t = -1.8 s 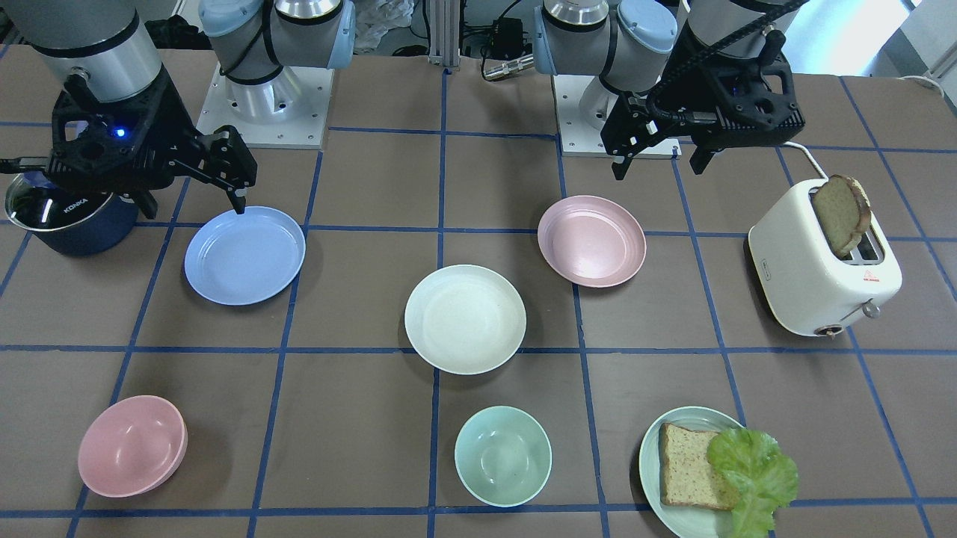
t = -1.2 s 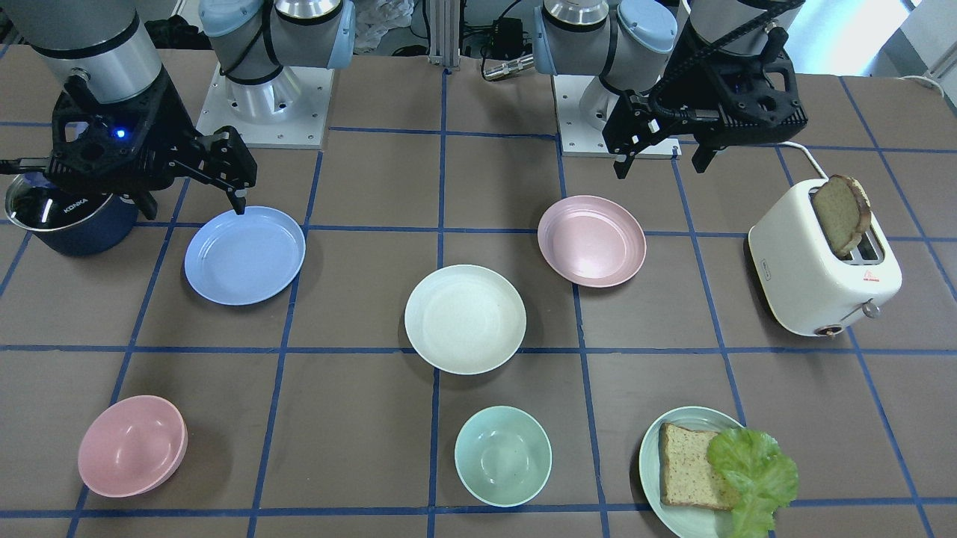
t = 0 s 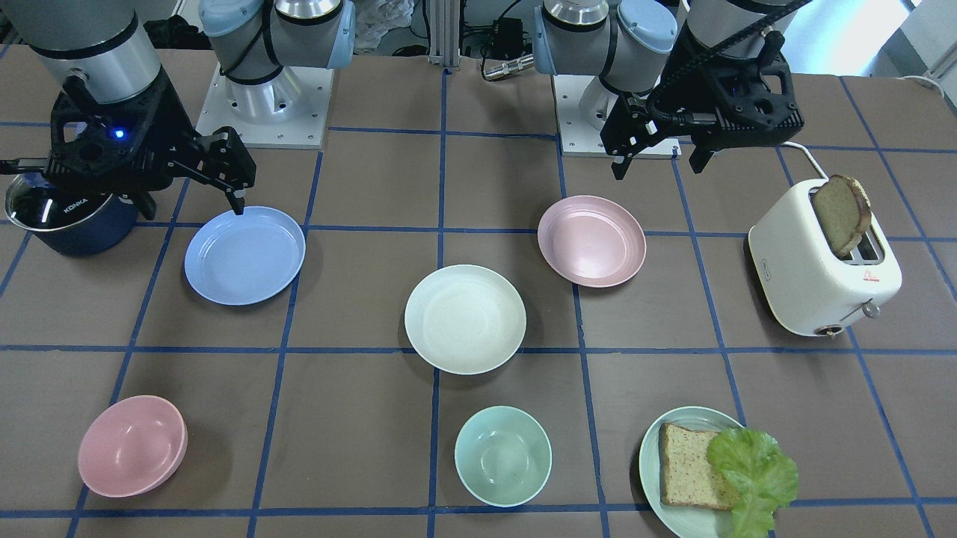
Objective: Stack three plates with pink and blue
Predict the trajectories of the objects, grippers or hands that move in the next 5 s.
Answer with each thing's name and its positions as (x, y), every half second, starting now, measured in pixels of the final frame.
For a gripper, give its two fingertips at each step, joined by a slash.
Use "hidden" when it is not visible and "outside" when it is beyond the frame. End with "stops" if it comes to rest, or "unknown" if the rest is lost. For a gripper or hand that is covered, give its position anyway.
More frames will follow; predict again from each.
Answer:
pink plate: (592, 241) (592, 241) (592, 241) (592, 241) (592, 241) (592, 241) (593, 241) (594, 242) (591, 245) (574, 258) (556, 271)
robot's left gripper: (691, 168)/(621, 174) (689, 167)/(618, 174) (675, 173)/(605, 178) (655, 182)/(588, 186) (600, 202)/(541, 201) (573, 222)/(523, 224) (563, 228)/(517, 229) (562, 234)/(528, 235) (548, 239)/(542, 239) (536, 252)/(534, 252) (502, 259)/(499, 259)

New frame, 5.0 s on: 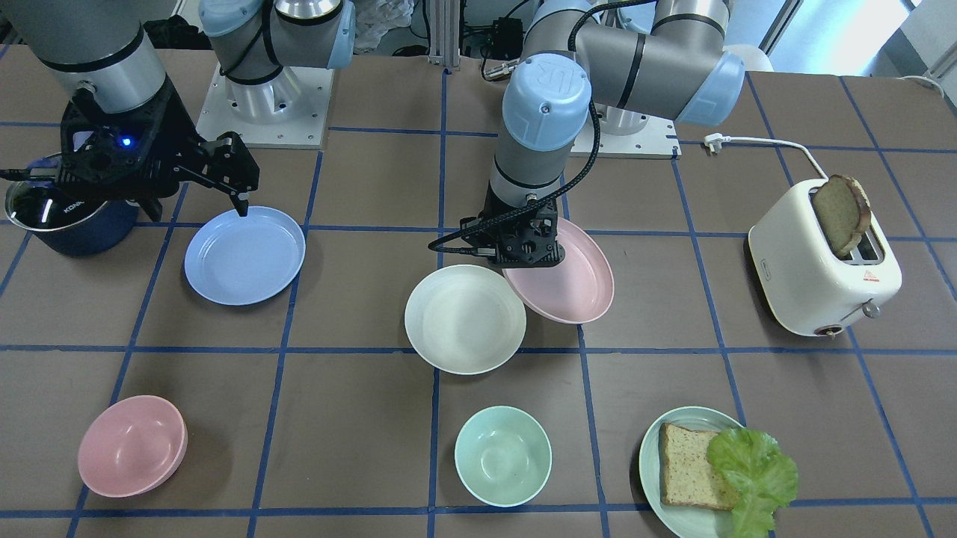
pink plate: (558, 271) (514, 285) (474, 299) (478, 302) (473, 309) (467, 317) stops
robot's left gripper: (504, 258)/(501, 258) (445, 277)/(443, 277) (418, 293)/(416, 293) (422, 297)/(420, 297) (419, 301)/(415, 301) (436, 306)/(389, 311) (496, 289)/(433, 295) (563, 202)/(495, 200) (645, 172)/(574, 172) (702, 181)/(632, 187) (705, 180)/(636, 187)
robot's right gripper: (242, 210)/(164, 215) (241, 210)/(162, 215) (239, 213)/(160, 218) (201, 240)/(128, 238) (190, 244)/(128, 242) (192, 251)/(137, 247) (199, 248)/(146, 248) (207, 253)/(155, 258) (209, 255)/(165, 257) (195, 255)/(174, 255) (195, 255)/(188, 255)

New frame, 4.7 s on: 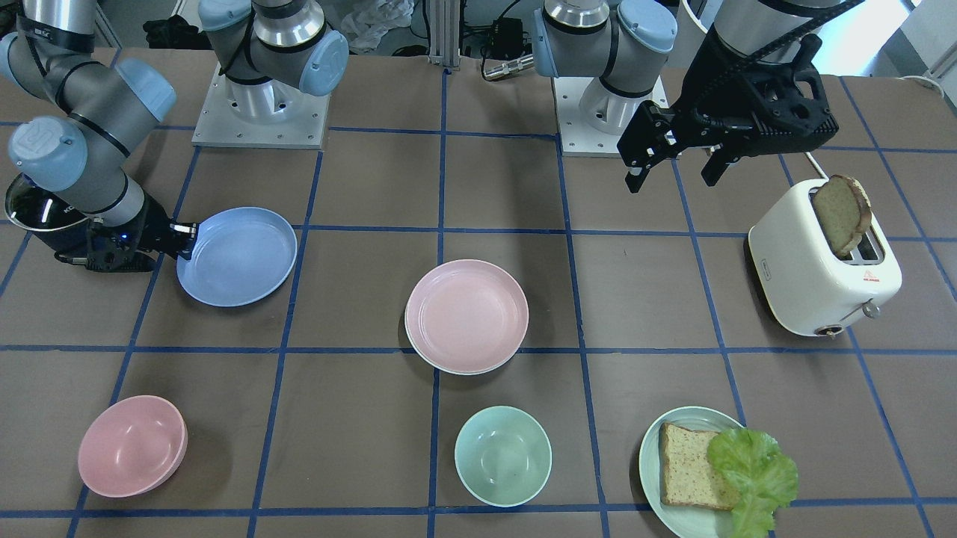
blue plate: (238, 257) (245, 258) (251, 258) (289, 265) (336, 274) (392, 298) (431, 312) (446, 311) (462, 309) stops
robot's right gripper: (193, 254)/(177, 255) (195, 254)/(191, 255) (200, 249)/(197, 249) (224, 240)/(222, 240) (277, 247)/(275, 247) (334, 279)/(332, 279) (387, 288)/(385, 288) (398, 288)/(395, 287) (406, 282)/(404, 281) (416, 283)/(388, 276) (354, 297)/(292, 293)

